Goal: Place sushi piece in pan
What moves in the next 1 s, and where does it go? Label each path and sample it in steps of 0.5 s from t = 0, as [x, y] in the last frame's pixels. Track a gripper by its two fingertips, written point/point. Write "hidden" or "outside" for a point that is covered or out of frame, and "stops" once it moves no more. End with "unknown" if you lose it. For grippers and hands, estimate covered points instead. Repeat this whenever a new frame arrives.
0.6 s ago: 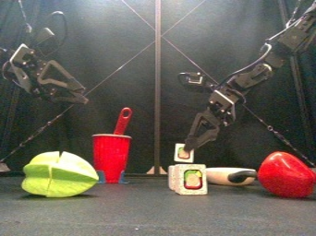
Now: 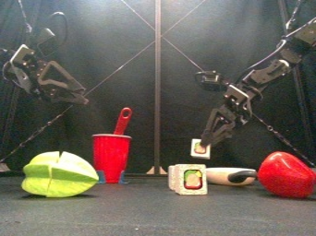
white sushi piece: [200, 149] [212, 157] [233, 169]
right gripper: [202, 145]/[206, 145] [213, 152]/[217, 153] [212, 151]/[217, 156]

